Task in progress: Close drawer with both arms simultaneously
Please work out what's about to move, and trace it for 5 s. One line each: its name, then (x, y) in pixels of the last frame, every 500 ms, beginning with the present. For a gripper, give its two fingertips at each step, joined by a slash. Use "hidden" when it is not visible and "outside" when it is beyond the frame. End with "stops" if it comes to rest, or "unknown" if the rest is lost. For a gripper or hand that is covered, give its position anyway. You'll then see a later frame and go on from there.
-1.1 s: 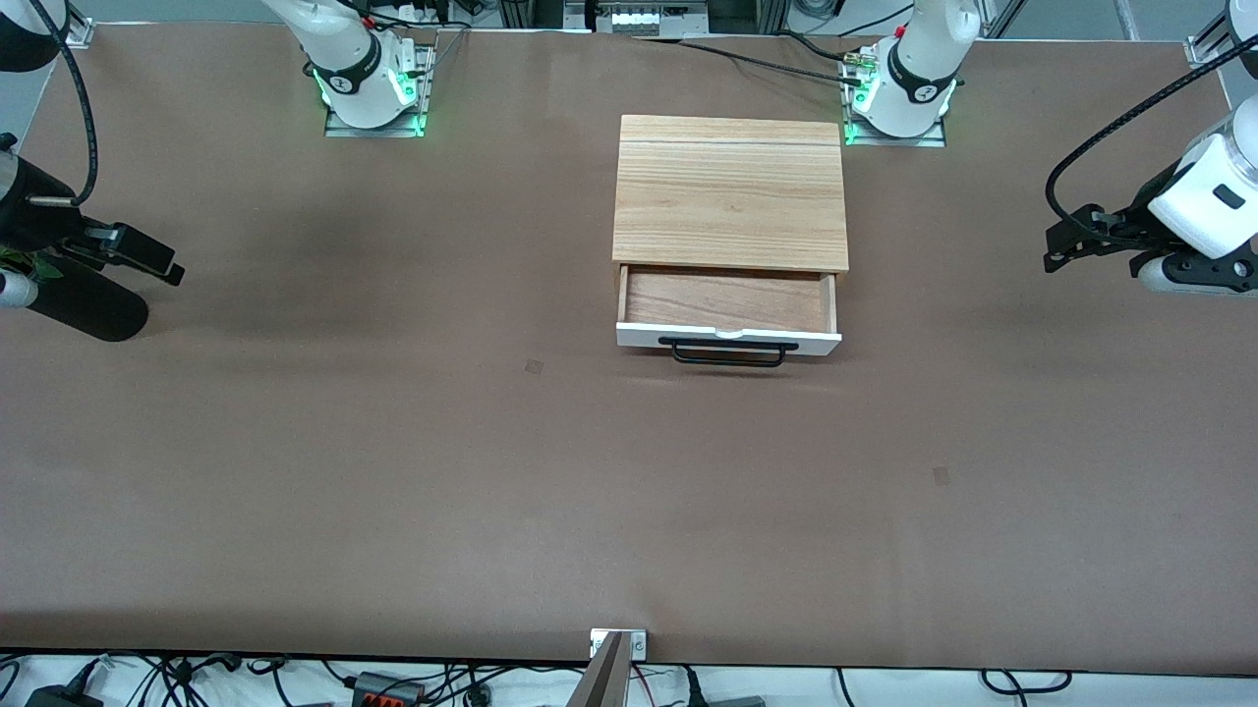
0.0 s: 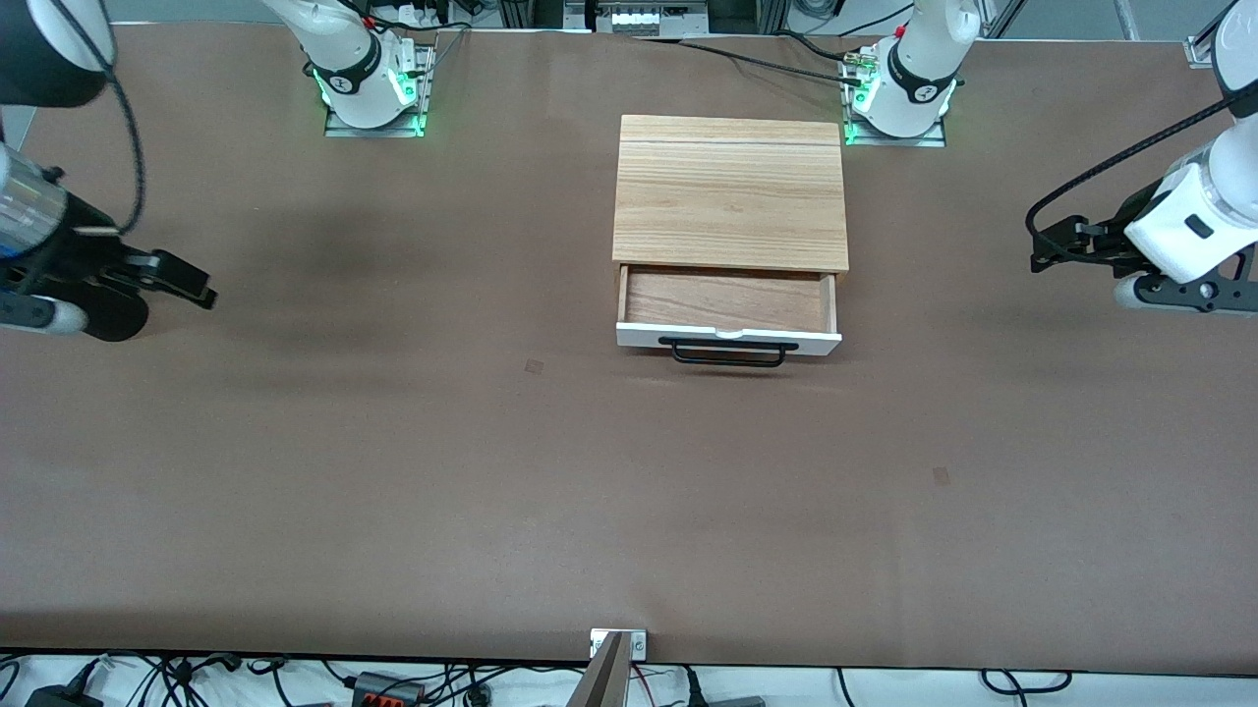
white-fronted wooden drawer: (729, 279) (729, 279) (729, 279) (729, 279) (729, 279) (729, 275) (729, 269) (730, 255) (731, 238) (731, 224) (731, 224)
robot's left gripper: (1035, 265)/(1110, 271) (961, 314)/(1020, 324) (861, 379)/(911, 395) (807, 388)/(843, 410) (786, 375)/(818, 396) (777, 363)/(806, 378) (776, 344)/(805, 354) (774, 327)/(802, 336) (775, 296)/(801, 304) (776, 284)/(802, 291) (777, 286)/(804, 295)
robot's right gripper: (141, 293)/(210, 303) (270, 351)/(336, 350) (430, 377)/(481, 379) (520, 369)/(569, 373) (564, 355)/(610, 361) (588, 351)/(634, 357) (592, 331)/(639, 334) (594, 309)/(641, 310) (605, 288)/(653, 287) (608, 275)/(656, 272) (594, 295)/(642, 294)

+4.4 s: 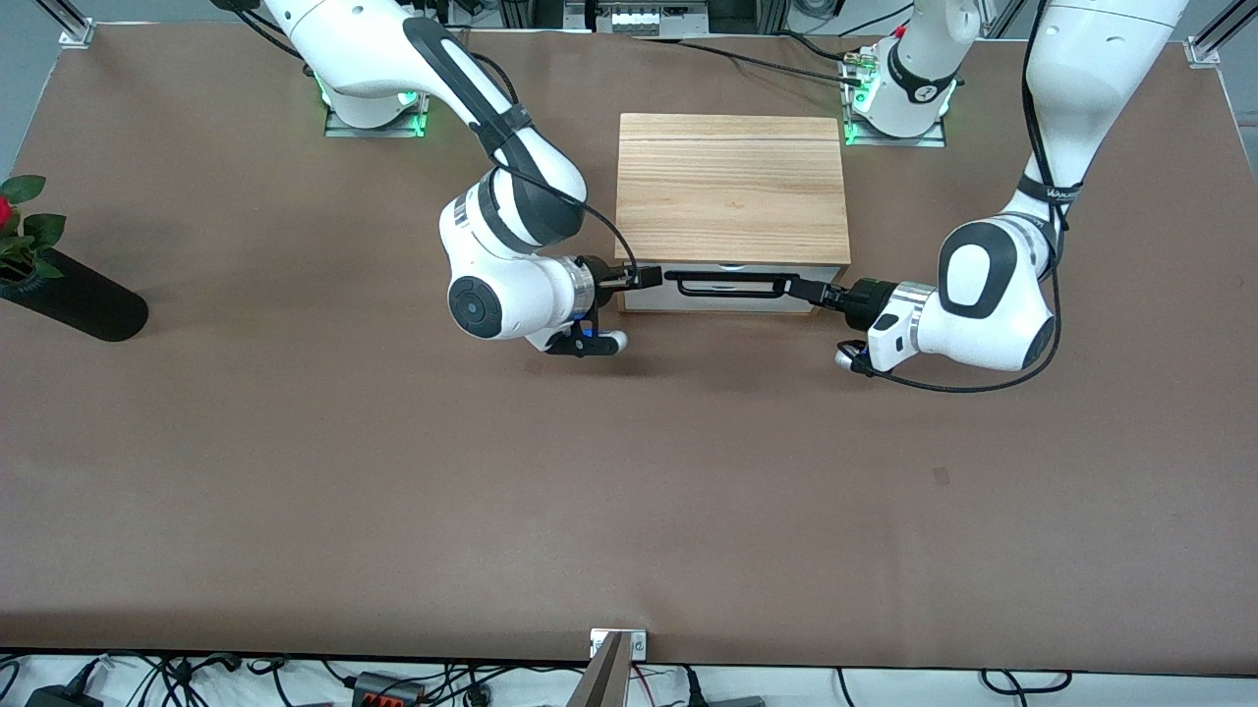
robot's left gripper: (775, 284)/(802, 292) (776, 283)/(803, 292) (819, 310)/(856, 329) (907, 348)/(967, 360) (1009, 333)/(1087, 334) (1031, 285)/(1109, 286) (1032, 263)/(1109, 264) stops
robot's right gripper: (607, 275)/(656, 272) (599, 286)/(648, 285) (539, 351)/(588, 354) (441, 370)/(495, 377) (288, 367)/(343, 388) (166, 350)/(223, 373) (134, 331)/(206, 340) (90, 286)/(168, 282) (70, 278)/(151, 275) (75, 257)/(156, 253) (79, 257)/(159, 252)

